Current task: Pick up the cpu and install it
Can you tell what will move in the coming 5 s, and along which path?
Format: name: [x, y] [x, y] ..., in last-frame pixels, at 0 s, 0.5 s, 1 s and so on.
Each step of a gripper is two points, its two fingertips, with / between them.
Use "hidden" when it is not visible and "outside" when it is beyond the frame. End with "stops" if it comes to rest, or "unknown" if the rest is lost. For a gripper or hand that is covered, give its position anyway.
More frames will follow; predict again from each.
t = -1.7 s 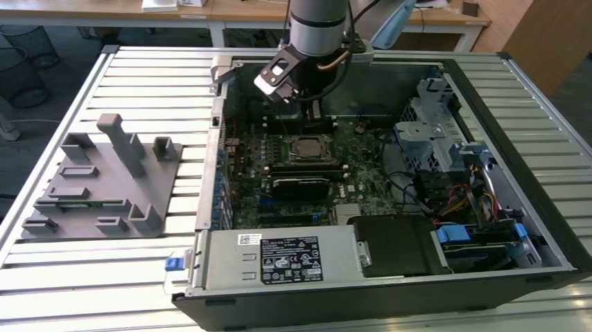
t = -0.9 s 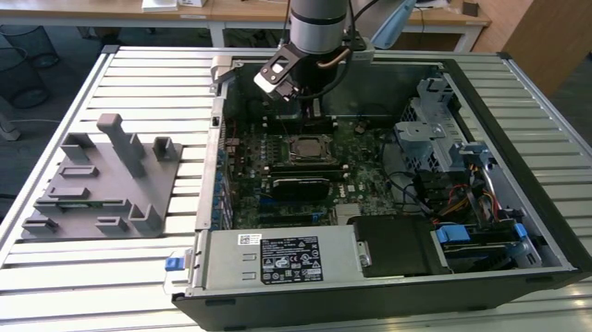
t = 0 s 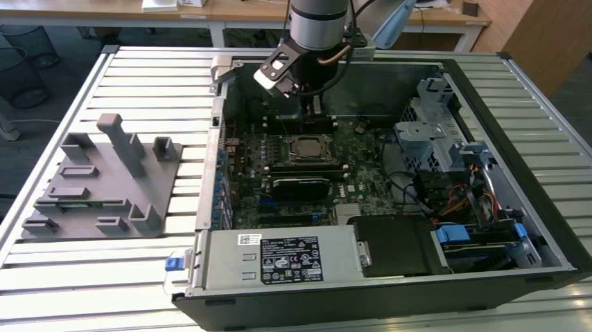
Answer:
gripper: [307, 134]/[307, 134] [307, 133]/[307, 133] [307, 132]/[307, 132] [307, 131]/[307, 131] [307, 129]/[307, 128] [307, 127]/[307, 127] [307, 126]/[307, 125] stops

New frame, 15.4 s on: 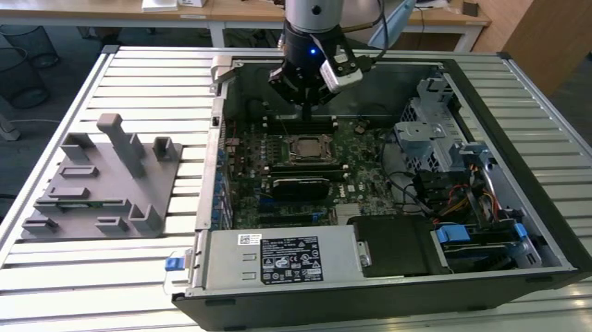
gripper: [305, 124]/[305, 124] [300, 124]/[299, 124] [293, 125]/[293, 125] [289, 126]/[289, 126] [286, 127]/[285, 127] [276, 128]/[276, 128] [271, 128]/[271, 128] [270, 126]/[270, 126] stops

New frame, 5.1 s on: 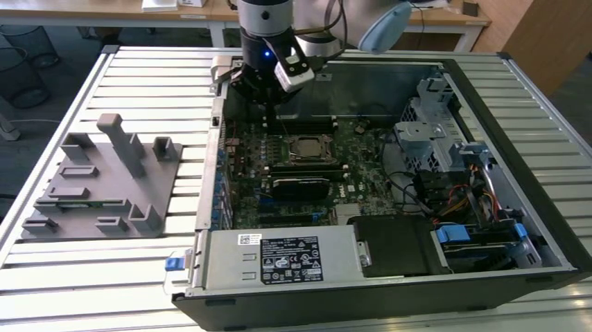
thin metal CPU socket lever: [282, 124] [282, 124] [283, 124] [289, 123] [294, 124] [300, 127] stops
gripper: [270, 123]/[270, 123] [271, 123]/[271, 123] [276, 123]/[276, 123] [284, 123]/[283, 123] [289, 122]/[289, 122] [290, 120]/[289, 120] [292, 121]/[292, 121] [296, 123]/[296, 123] [297, 124]/[297, 124] stops

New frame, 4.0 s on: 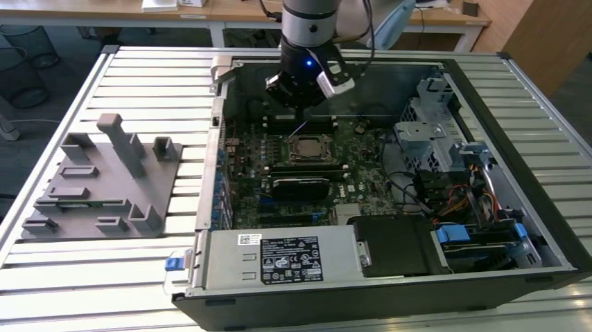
gripper: [297, 124]/[297, 124] [300, 125]/[299, 125] [301, 125]/[301, 125] [304, 125]/[304, 125] [307, 126]/[307, 126] [308, 128]/[308, 128] [310, 129]/[309, 129] [311, 131]/[311, 131] stops

